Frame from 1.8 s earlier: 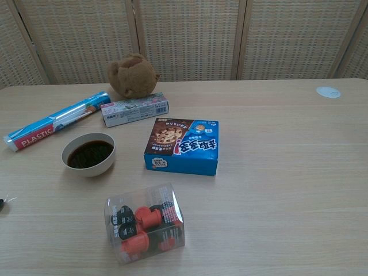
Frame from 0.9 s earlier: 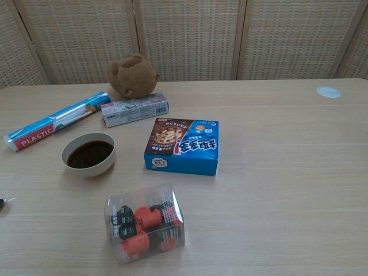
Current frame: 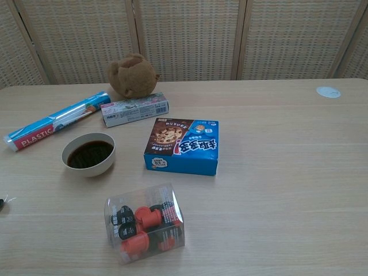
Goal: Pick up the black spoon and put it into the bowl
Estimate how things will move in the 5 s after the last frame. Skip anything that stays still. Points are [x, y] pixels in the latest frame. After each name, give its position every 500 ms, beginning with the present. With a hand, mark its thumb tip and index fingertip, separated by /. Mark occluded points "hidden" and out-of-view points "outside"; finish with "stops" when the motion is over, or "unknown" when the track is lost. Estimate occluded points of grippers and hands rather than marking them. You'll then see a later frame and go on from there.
black spoon: [1, 204] [1, 204] [1, 204] [5, 200] [14, 192] [16, 190] [16, 190] [16, 189] [26, 184] [33, 182] [33, 182]
five-fingered robot hand: outside outside outside [0, 212]/[10, 198] [0, 204]/[25, 187] [0, 198]/[18, 180] [0, 195]/[7, 177] [3, 189]/[0, 173] [2, 186]/[8, 171] [0, 176]/[7, 162] [0, 168]/[5, 156]

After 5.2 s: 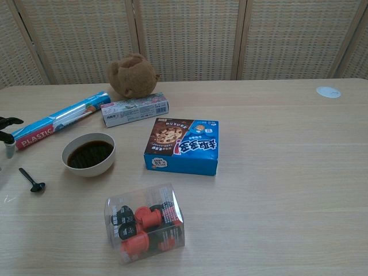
black spoon: [33, 182] [33, 182] [33, 182] [33, 182] [33, 181] [35, 181] [36, 179] [34, 173] [27, 151] [43, 131] [64, 135]
five-fingered robot hand: [1, 168]/[9, 158] [15, 175]/[22, 166] [24, 179]/[30, 168] [23, 178]/[30, 170] [25, 176]/[29, 171] [24, 178]/[26, 174] [24, 178]/[26, 174] [21, 172]/[24, 168] [14, 147]/[18, 143] [32, 121]/[36, 118] [56, 120]/[60, 117]

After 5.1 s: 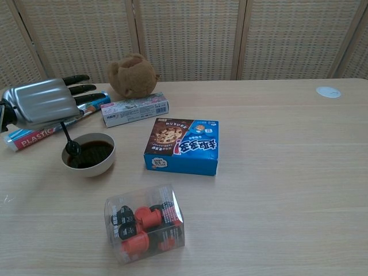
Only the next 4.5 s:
black spoon: [68, 137] [86, 145] [92, 146] [91, 144] [92, 146] [98, 143] [87, 144] [97, 146] [88, 145] [89, 146]
five-fingered robot hand: [60, 121]/[64, 118] [82, 130]/[86, 127] [89, 132]/[93, 129] [86, 130]/[90, 127] [88, 132]/[92, 129] [94, 129]/[98, 126] [83, 130]/[87, 127] [94, 132]/[98, 129] [83, 128]/[90, 124] [83, 122]/[109, 111]

